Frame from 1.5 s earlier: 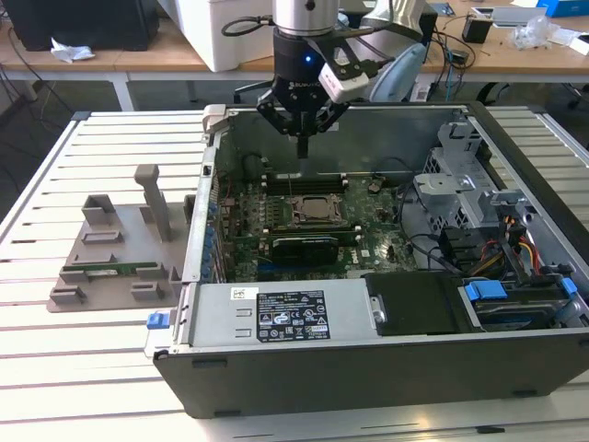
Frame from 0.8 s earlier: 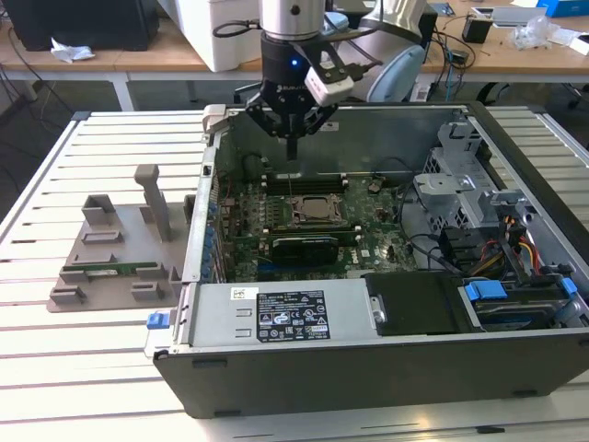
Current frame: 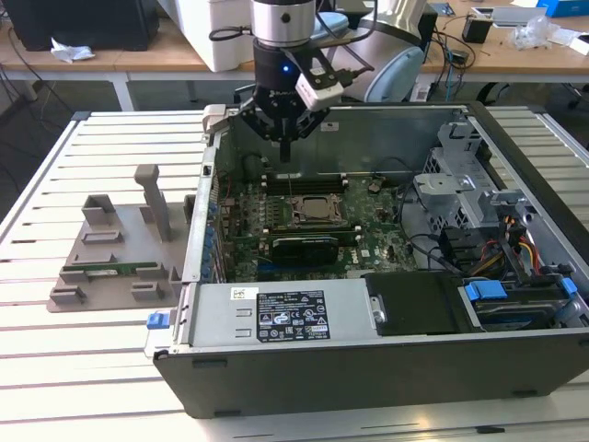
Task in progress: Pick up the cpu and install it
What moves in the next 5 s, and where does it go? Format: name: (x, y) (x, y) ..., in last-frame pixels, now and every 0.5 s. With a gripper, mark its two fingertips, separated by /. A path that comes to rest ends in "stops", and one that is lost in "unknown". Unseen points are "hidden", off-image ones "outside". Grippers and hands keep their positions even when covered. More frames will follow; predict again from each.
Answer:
metal CPU socket lever: (290, 185) (290, 185) (290, 185) (290, 185) (290, 185) (290, 185) (290, 185) (292, 185) (296, 184) (301, 185) (307, 186)
gripper: (285, 160)/(285, 160) (284, 162)/(284, 162) (284, 164)/(284, 164) (284, 166)/(284, 166) (284, 169)/(283, 169) (284, 172)/(283, 173) (280, 172)/(280, 172) (280, 169)/(280, 169) (289, 169)/(288, 169) (298, 168)/(298, 168) (310, 168)/(309, 168)

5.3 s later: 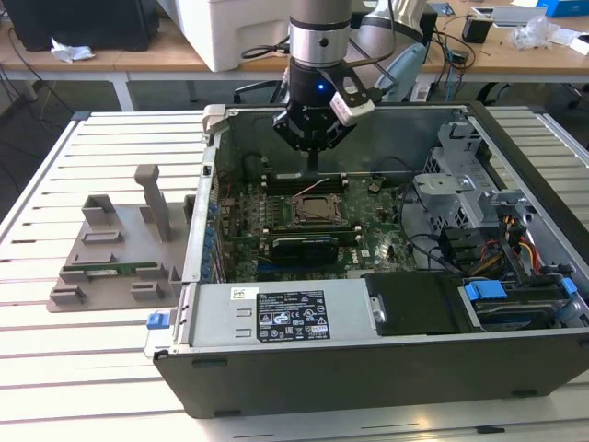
gripper: (312, 168)/(311, 168) (312, 168)/(311, 168) (312, 167)/(311, 167) (312, 167)/(311, 167) (312, 168)/(311, 168) (311, 171)/(311, 171) (311, 173)/(311, 173) (311, 175)/(311, 175) (311, 177)/(310, 177) stops

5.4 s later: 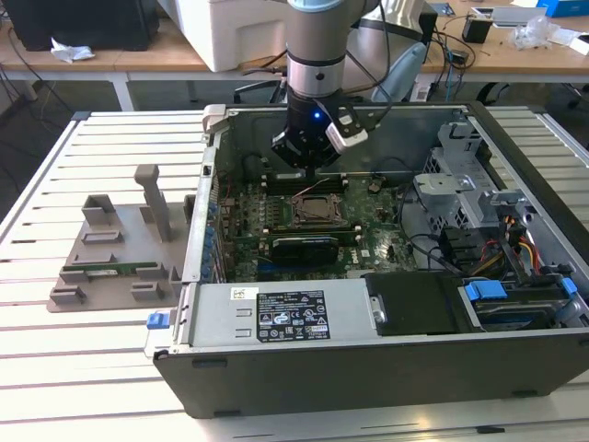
gripper: (309, 182)/(309, 182) (306, 184)/(306, 184) (306, 185)/(305, 185) (310, 186)/(310, 186) (314, 188)/(314, 188) (316, 190)/(315, 190) (318, 191)/(318, 191) stops

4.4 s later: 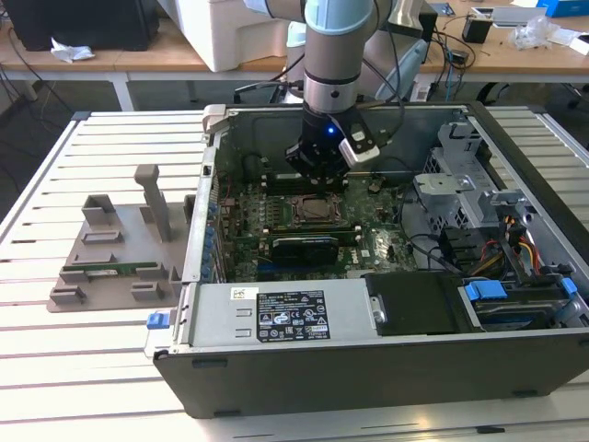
gripper: (320, 192)/(320, 192) (320, 194)/(320, 194) (322, 194)/(321, 194) (323, 193)/(322, 193) (323, 188)/(323, 188) (324, 187)/(323, 187) (324, 190)/(324, 190) (325, 187)/(324, 187) (325, 182)/(325, 182) (325, 179)/(325, 179) (326, 175)/(326, 175)

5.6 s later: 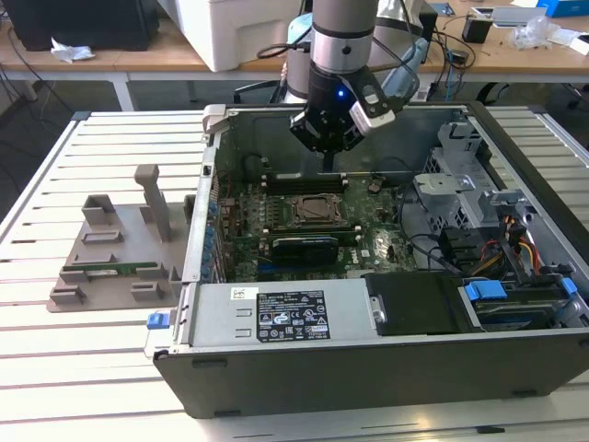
gripper: (327, 168)/(326, 168) (327, 163)/(327, 163) (327, 163)/(327, 163) (328, 168)/(328, 168) (329, 170)/(328, 170) (330, 176)/(329, 176) (332, 186)/(331, 186) (333, 192)/(332, 192) stops

